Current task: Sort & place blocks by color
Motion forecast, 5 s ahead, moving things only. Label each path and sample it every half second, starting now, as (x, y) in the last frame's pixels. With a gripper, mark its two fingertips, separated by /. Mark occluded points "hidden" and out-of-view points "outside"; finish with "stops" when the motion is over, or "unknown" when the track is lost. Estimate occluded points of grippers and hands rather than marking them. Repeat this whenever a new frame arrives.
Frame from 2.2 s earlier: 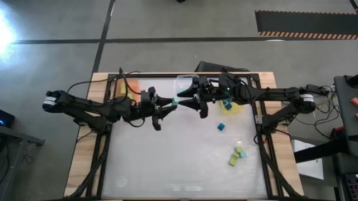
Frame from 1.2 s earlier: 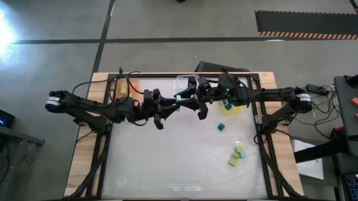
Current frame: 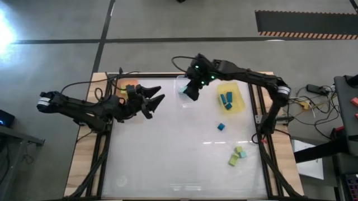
green cube: (239, 150) (239, 150) (239, 150) (239, 150) (239, 150) (239, 150) (239, 150) (239, 150) (238, 149) (238, 149) (222, 137)
robot's right gripper: (184, 92)/(186, 88) (185, 96)/(187, 93) (186, 99)/(188, 96) (185, 100)/(189, 94) (190, 103)/(195, 99) (205, 130)/(212, 125) (222, 147)/(230, 142) (234, 150)/(242, 145) (234, 151)/(241, 147) (235, 150)/(239, 149) (220, 134)/(223, 132)

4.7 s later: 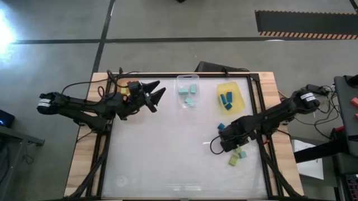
green cube: (238, 149) (212, 130) (186, 110) (183, 113) (179, 114) (173, 113) (167, 111) hidden hidden (123, 99) (123, 99)
robot's left gripper: (160, 82)/(165, 87) (165, 87)/(168, 94) (170, 99)/(171, 107) (179, 112)/(179, 118) (183, 114)/(184, 119) (183, 115)/(183, 117) (167, 110)/(169, 112) (138, 100)/(141, 100) (124, 98)/(128, 98) (120, 98)/(125, 98) (122, 97)/(128, 97)
robot's right gripper: (234, 149)/(238, 147) (206, 118)/(209, 117) (187, 109)/(187, 107) (183, 114)/(182, 111) (183, 115)/(183, 112) (183, 115)/(183, 110) (191, 107)/(192, 102) (192, 105)/(193, 100) (192, 105)/(193, 100) (192, 105)/(193, 100) (194, 108)/(197, 107)

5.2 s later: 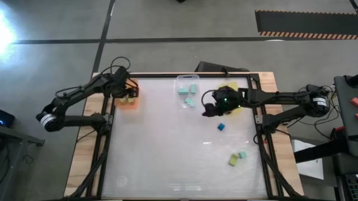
blue cube: (221, 127) (221, 127) (221, 127) (221, 127) (220, 127) (219, 127) (219, 127) (219, 127) (220, 126) (222, 118) hidden
robot's left gripper: (125, 96)/(132, 96) (138, 87)/(143, 87) (139, 88)/(145, 87) (139, 88)/(145, 88) (139, 88)/(145, 88) (139, 88)/(145, 87) (140, 87)/(146, 86) (140, 87)/(146, 86) (141, 86)/(146, 85) (144, 80)/(149, 80) (145, 74)/(149, 74)
robot's right gripper: (202, 115)/(207, 114) (222, 125)/(229, 123) (218, 127)/(226, 125) (218, 127)/(226, 126) (217, 128)/(224, 127) (216, 127)/(221, 125) (216, 126)/(223, 125) (216, 127)/(222, 126) (215, 129)/(219, 128) (219, 112)/(223, 111) (228, 92)/(231, 91)

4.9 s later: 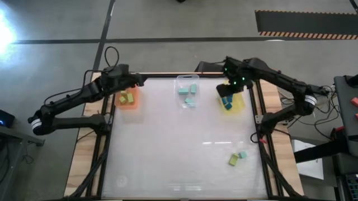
robot's right gripper: (226, 95)/(230, 93) (226, 89)/(230, 87) (225, 89)/(230, 87) (223, 91)/(228, 90) (222, 110)/(226, 109) (231, 133)/(235, 130) (237, 142)/(239, 138) (239, 152)/(238, 143) (241, 158)/(235, 148) (239, 162)/(231, 154) (239, 162)/(232, 156)

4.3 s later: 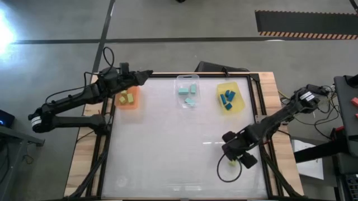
long green block: (234, 160) (234, 160) (234, 160) (234, 160) hidden (200, 113) (191, 103) (183, 94) (183, 92) (183, 94) (183, 95)
robot's left gripper: (150, 71)/(153, 71) (150, 71)/(153, 71) (150, 71)/(153, 71) (150, 71)/(153, 70) (150, 71)/(153, 70) (150, 70)/(152, 69) (151, 67)/(152, 67) (154, 72)/(155, 73) (163, 83)/(163, 87) (169, 88)/(169, 92) (172, 89)/(173, 96)
robot's right gripper: (238, 161)/(231, 153) (241, 162)/(234, 155) (237, 160)/(231, 155) (235, 158)/(232, 155) (223, 145)/(222, 141) (203, 124)/(204, 119) (188, 105)/(188, 101) (180, 101)/(180, 98) (180, 99)/(180, 96) (180, 100)/(180, 97) (180, 102)/(180, 99)

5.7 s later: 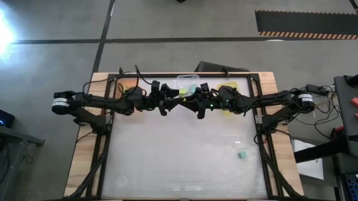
long green block: (183, 95) (183, 95) (173, 97) (155, 98) (137, 99) (126, 97) (127, 93) (128, 90) stops
robot's left gripper: (183, 91)/(183, 98) (183, 93)/(183, 96) (178, 94)/(179, 97) (149, 97)/(152, 98) (141, 98)/(145, 99) (130, 91)/(134, 93) (124, 88)/(128, 89) (125, 87)/(129, 89) (126, 85)/(131, 87) stops
robot's right gripper: (180, 102)/(180, 99) (180, 102)/(180, 100) (183, 101)/(184, 98) (194, 104)/(197, 103) (194, 104)/(197, 103) (194, 105)/(197, 103) (194, 105)/(197, 103) (194, 105)/(197, 103) (194, 105)/(197, 103) (194, 107)/(197, 106) (195, 113)/(197, 114)

